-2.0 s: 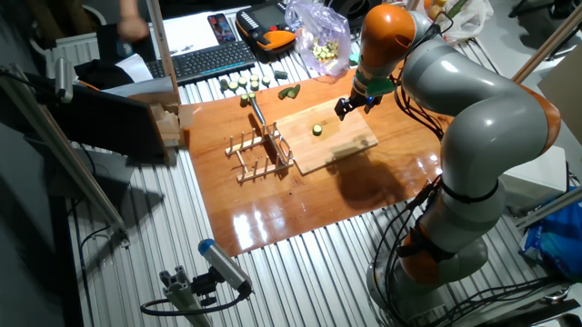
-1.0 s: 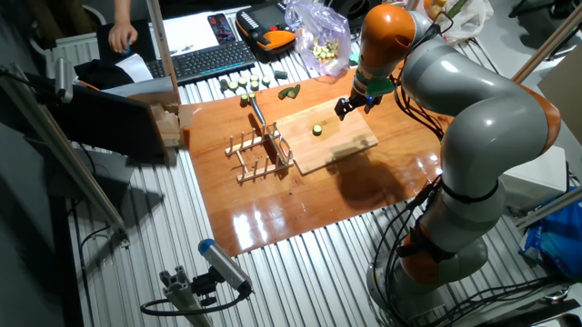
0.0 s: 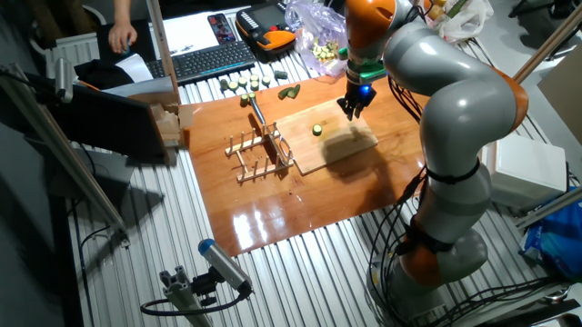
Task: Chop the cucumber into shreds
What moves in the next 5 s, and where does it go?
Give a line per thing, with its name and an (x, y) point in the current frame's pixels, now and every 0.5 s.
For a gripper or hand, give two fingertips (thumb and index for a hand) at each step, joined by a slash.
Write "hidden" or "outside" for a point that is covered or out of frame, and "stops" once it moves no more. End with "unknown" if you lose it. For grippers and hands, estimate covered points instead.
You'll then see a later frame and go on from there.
human hand: (132, 44)/(125, 50) (136, 44)/(131, 50) (145, 32)/(142, 38) (148, 30)/(146, 37) stops
gripper: (348, 119)/(355, 116) (352, 117)/(352, 117) (352, 117)/(352, 117) (352, 117)/(352, 117) (351, 117)/(351, 117) (351, 117)/(351, 117) (350, 116)/(350, 116) (336, 115)/(336, 115) (319, 122)/(319, 122) (308, 123)/(308, 123) (308, 123)/(308, 123)

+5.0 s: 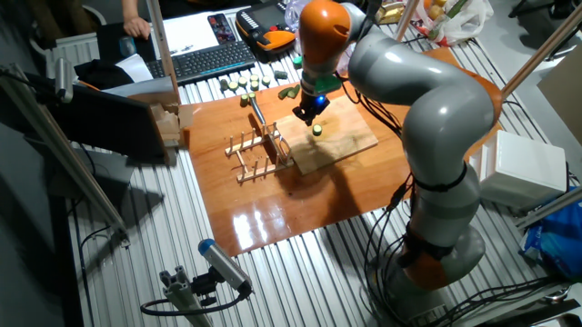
gripper: (308, 123)/(308, 123) (308, 123)/(308, 123) (298, 122)/(298, 122) (282, 127)/(282, 127) (274, 133)/(279, 131) (266, 138)/(276, 134) (263, 140)/(275, 134) (268, 141)/(277, 136) (270, 141)/(276, 138) (272, 140)/(273, 140) (273, 138)/(274, 138)

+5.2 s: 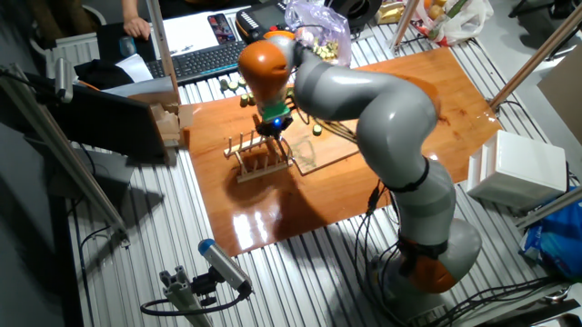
steel kitchen knife: (268, 128) (280, 126) (291, 118) (298, 113) (304, 114) (310, 114) (312, 116) stops
gripper: (275, 136)/(275, 136) (282, 131)/(283, 131) (293, 123)/(293, 123) (302, 115)/(302, 115) (312, 113)/(313, 113) (313, 115)/(314, 115) (314, 119)/(315, 119) stops

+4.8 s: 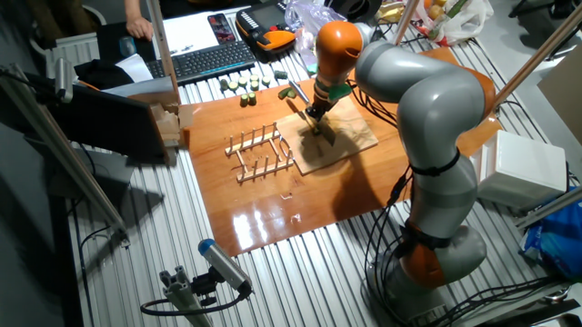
gripper: (316, 118)/(316, 118) (316, 121)/(317, 121) (314, 122)/(315, 121) (315, 118)/(315, 118) (313, 119)/(314, 119) (317, 119)/(318, 119) (319, 118)/(319, 118) (314, 121)/(314, 121) (310, 123)/(311, 123) (307, 128)/(308, 128) (307, 129)/(307, 129)

